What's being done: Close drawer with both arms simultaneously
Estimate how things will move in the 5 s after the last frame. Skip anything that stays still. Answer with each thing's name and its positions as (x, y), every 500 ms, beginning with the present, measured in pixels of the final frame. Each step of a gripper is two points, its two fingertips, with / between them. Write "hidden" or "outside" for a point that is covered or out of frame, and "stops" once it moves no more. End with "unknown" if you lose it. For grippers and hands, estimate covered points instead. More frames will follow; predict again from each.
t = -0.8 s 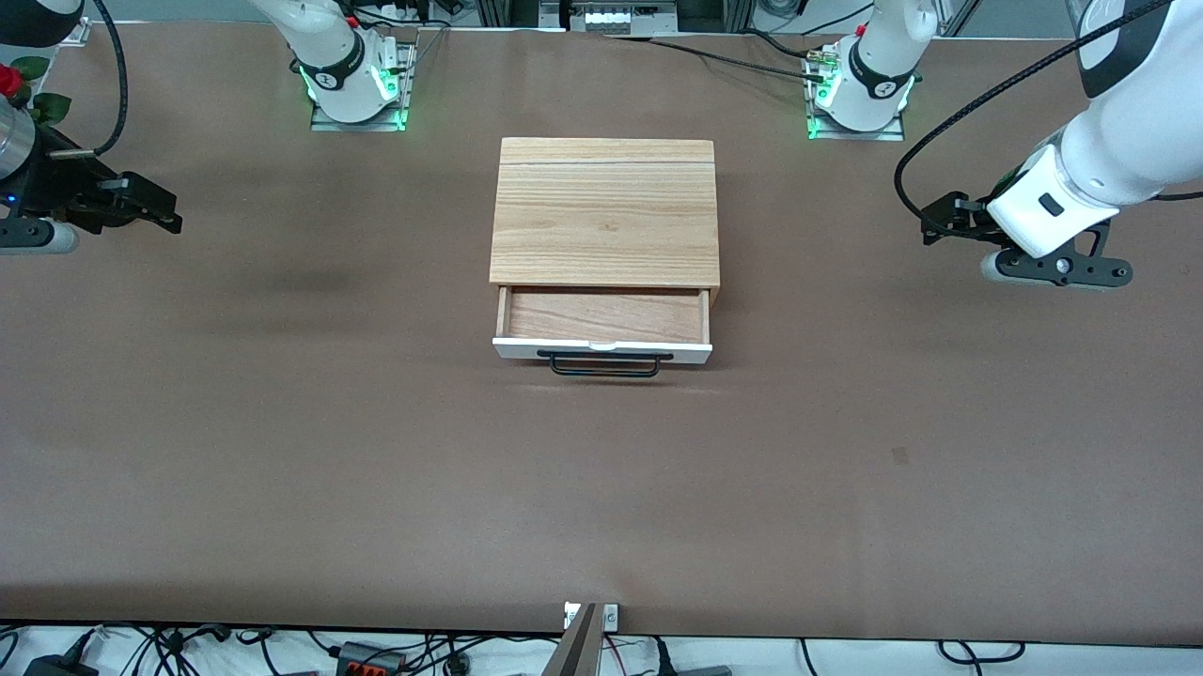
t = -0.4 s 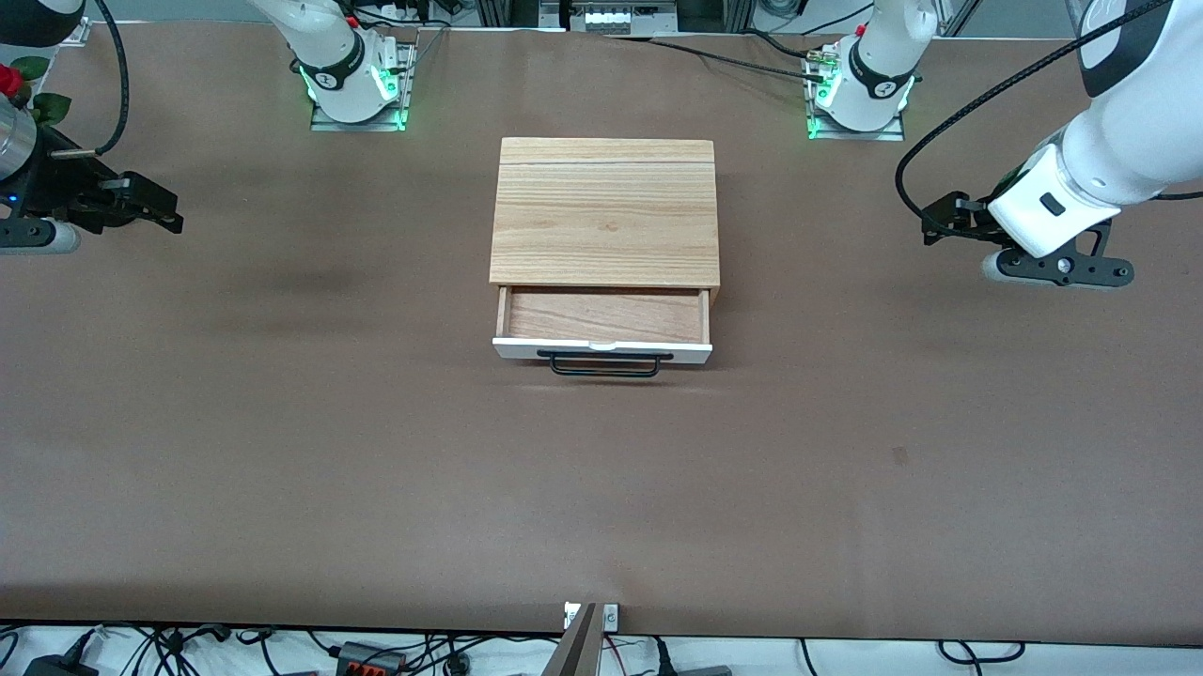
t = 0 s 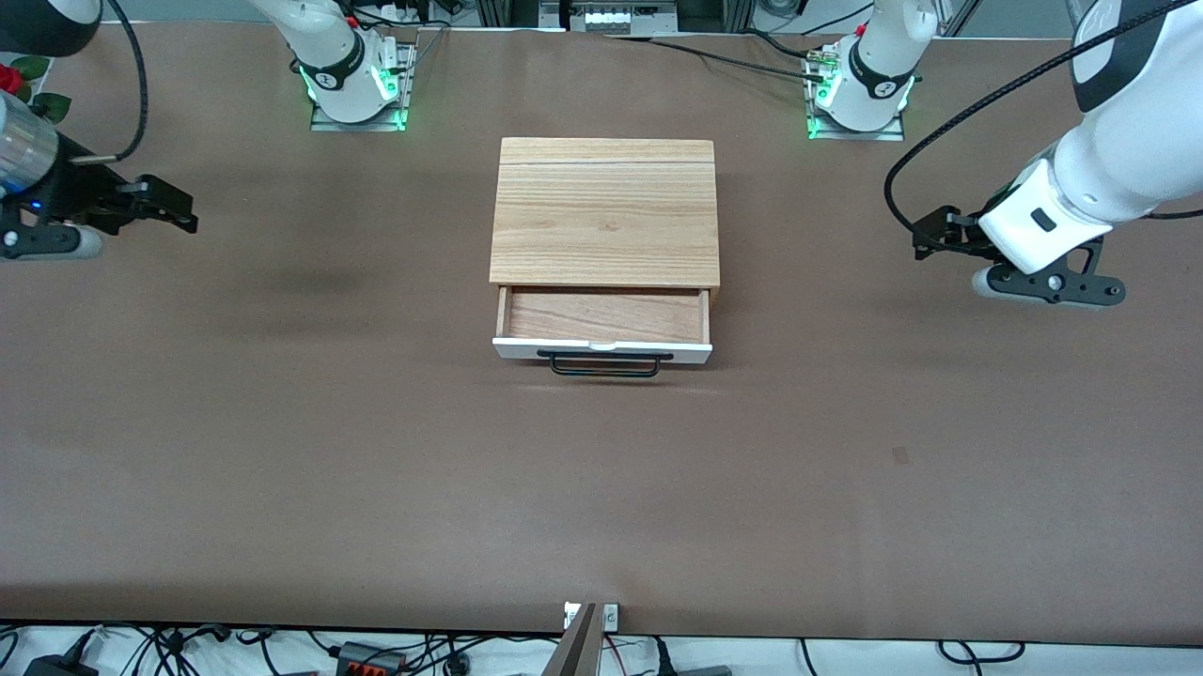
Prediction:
white-front wooden drawer with black handle: (603, 304) (603, 304) (603, 304) (603, 304) (603, 304) (603, 298) (603, 283) (603, 266) (603, 255) stops
robot's left gripper: (918, 254)/(990, 262) (818, 303)/(883, 311) (722, 358)/(778, 365) (698, 380)/(753, 387) (685, 372)/(740, 381) (683, 365)/(736, 370) (676, 336)/(730, 342) (670, 318)/(723, 324) (663, 302)/(715, 310) (663, 301)/(716, 308) (676, 319)/(730, 325)
robot's right gripper: (121, 229)/(193, 227) (239, 277)/(298, 268) (350, 358)/(401, 349) (441, 390)/(491, 382) (504, 380)/(553, 374) (503, 361)/(553, 355) (504, 348)/(553, 342) (500, 327)/(549, 321) (498, 311)/(546, 305) (498, 309)/(547, 304) (463, 325)/(515, 319)

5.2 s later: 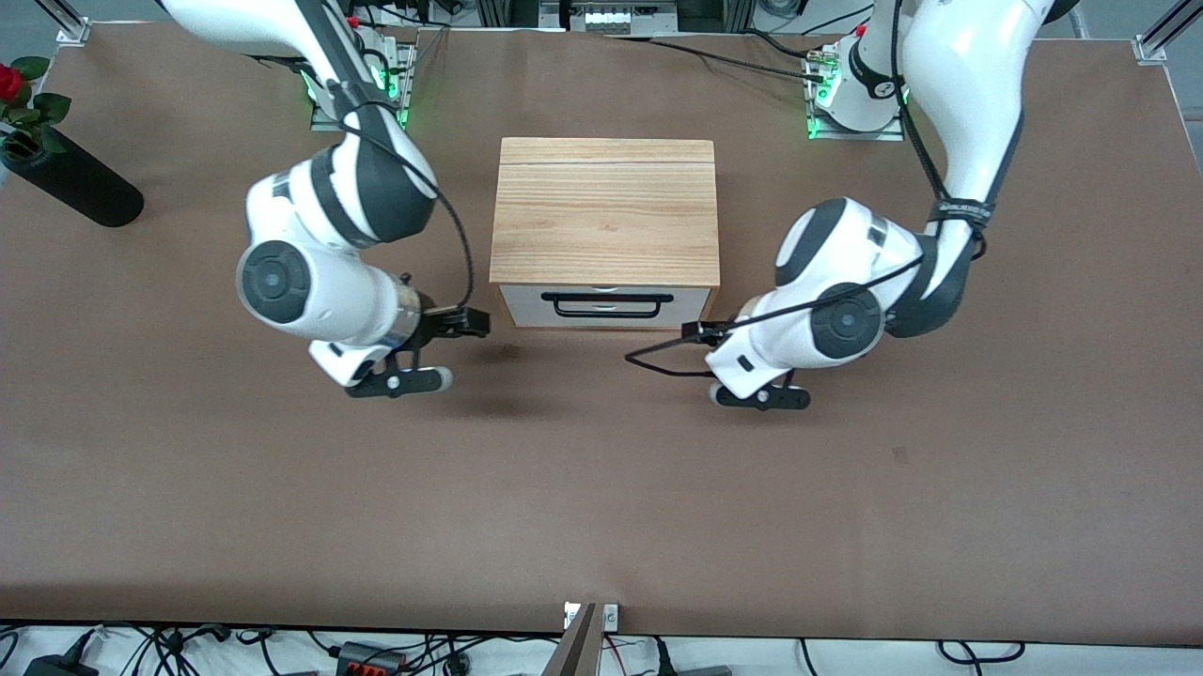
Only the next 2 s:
robot's left gripper: (695, 338)/(750, 341) (781, 366)/(839, 361) (874, 351)/(934, 336) (961, 302)/(1028, 280) (950, 267)/(1019, 246)
robot's right gripper: (419, 338)/(475, 333) (266, 336)/(334, 337) (164, 306)/(238, 303) (139, 279)/(208, 277) (95, 229)/(167, 230)

